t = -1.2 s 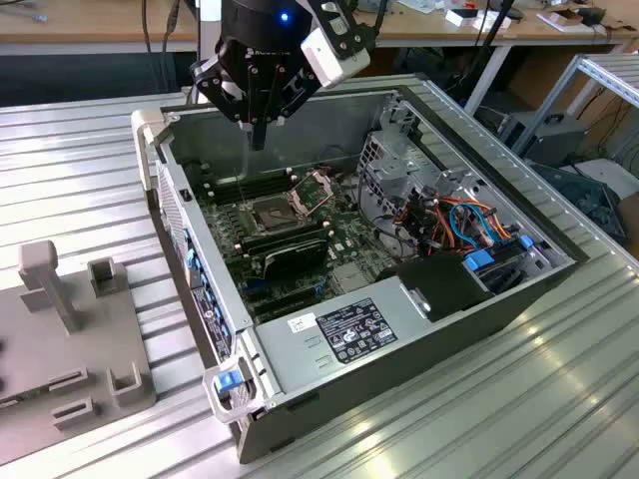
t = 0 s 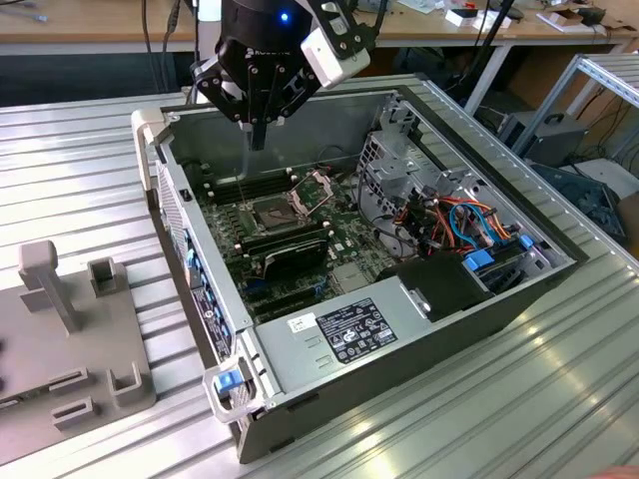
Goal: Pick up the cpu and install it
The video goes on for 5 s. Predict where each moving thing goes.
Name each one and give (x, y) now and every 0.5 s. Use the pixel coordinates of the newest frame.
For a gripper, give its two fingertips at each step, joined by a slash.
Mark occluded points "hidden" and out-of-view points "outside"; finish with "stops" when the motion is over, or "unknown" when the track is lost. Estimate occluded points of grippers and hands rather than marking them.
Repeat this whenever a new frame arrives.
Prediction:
gripper: (254, 146)/(254, 146) (254, 146)/(254, 146) (253, 146)/(252, 146) (248, 147)/(248, 147) (248, 147)/(248, 147) (245, 147)/(245, 147) (239, 148)/(238, 148) (230, 150)/(230, 150) (219, 152)/(219, 152) (211, 153)/(210, 153) (209, 153)/(208, 153)

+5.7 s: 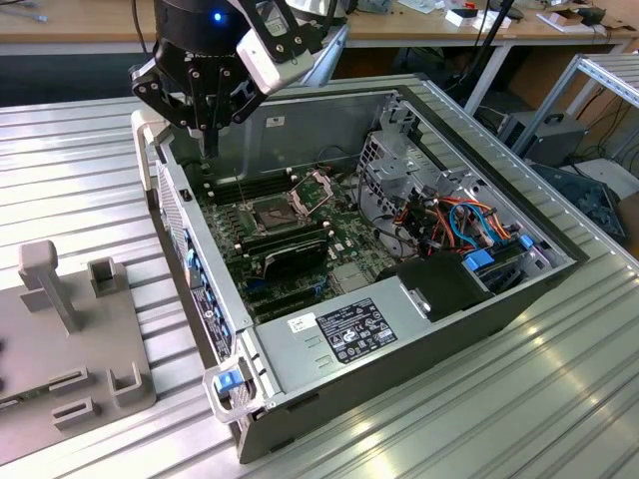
gripper: (209, 153)/(208, 154) (208, 154)/(208, 154) (204, 154)/(203, 154) (202, 154)/(201, 155) (201, 155)/(201, 155) (200, 155)/(200, 155) (200, 155)/(200, 155) (198, 155)/(198, 155) stops

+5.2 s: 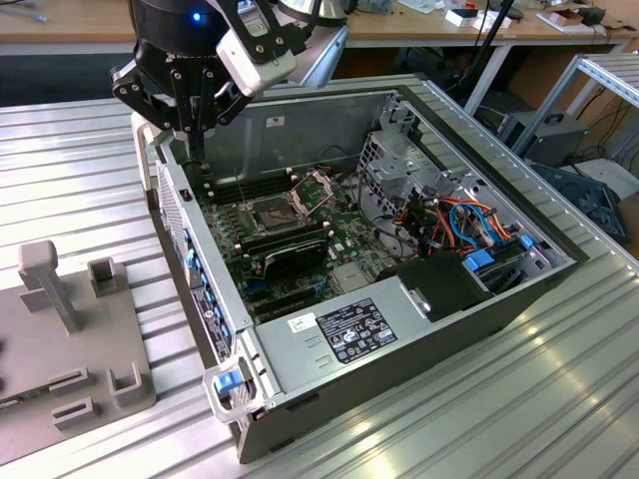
gripper: (194, 156)/(194, 156) (189, 157)/(189, 157) (184, 157)/(183, 158) (179, 158)/(179, 158) (174, 159)/(174, 159) (170, 160)/(169, 160) (165, 161)/(164, 161) (161, 161)/(160, 161) (156, 162)/(156, 162) (151, 163)/(151, 163) (147, 164)/(146, 164)

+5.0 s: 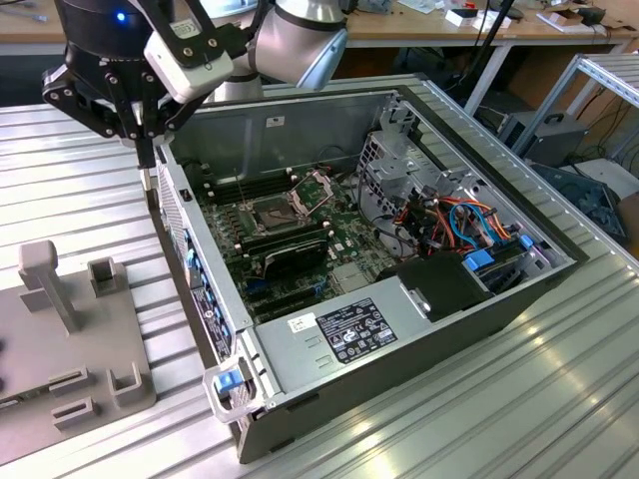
gripper: (147, 164)/(146, 164) (143, 164)/(143, 164) (143, 164)/(142, 164) (143, 164)/(142, 164) (140, 165)/(139, 165) (135, 166)/(134, 166) (130, 166)/(129, 166) (123, 168)/(122, 168) (118, 168)/(117, 169) (112, 169)/(111, 170) (106, 170)/(106, 170)

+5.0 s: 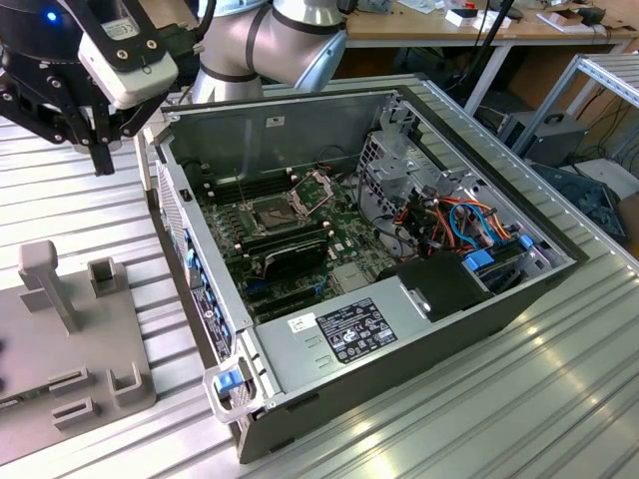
gripper: (106, 170)/(106, 170) (99, 172)/(98, 172) (89, 173)/(88, 173) (81, 175)/(80, 175) (79, 175)/(78, 175) (79, 175)/(78, 175) (79, 175)/(78, 175) (76, 179)/(76, 179) stops

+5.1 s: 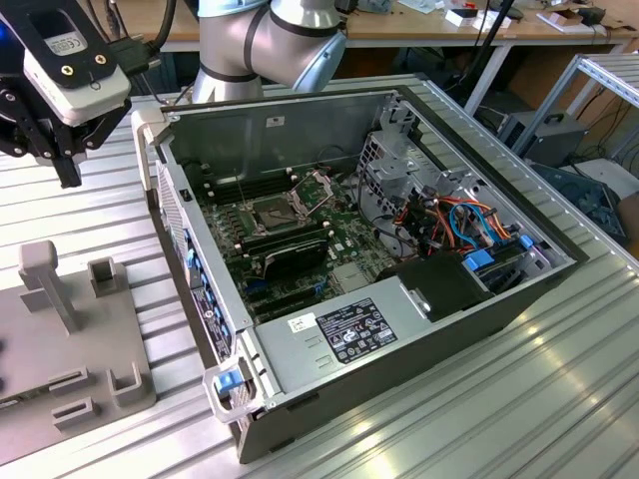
gripper: (73, 182)/(72, 182) (73, 182)/(72, 183) (67, 184)/(66, 184) (57, 186)/(56, 186) (51, 188)/(50, 188) (50, 188)/(49, 188) (47, 188)/(46, 188) (44, 190)/(43, 190) (43, 190)/(42, 190) (41, 190)/(41, 190) (38, 192)/(37, 192)

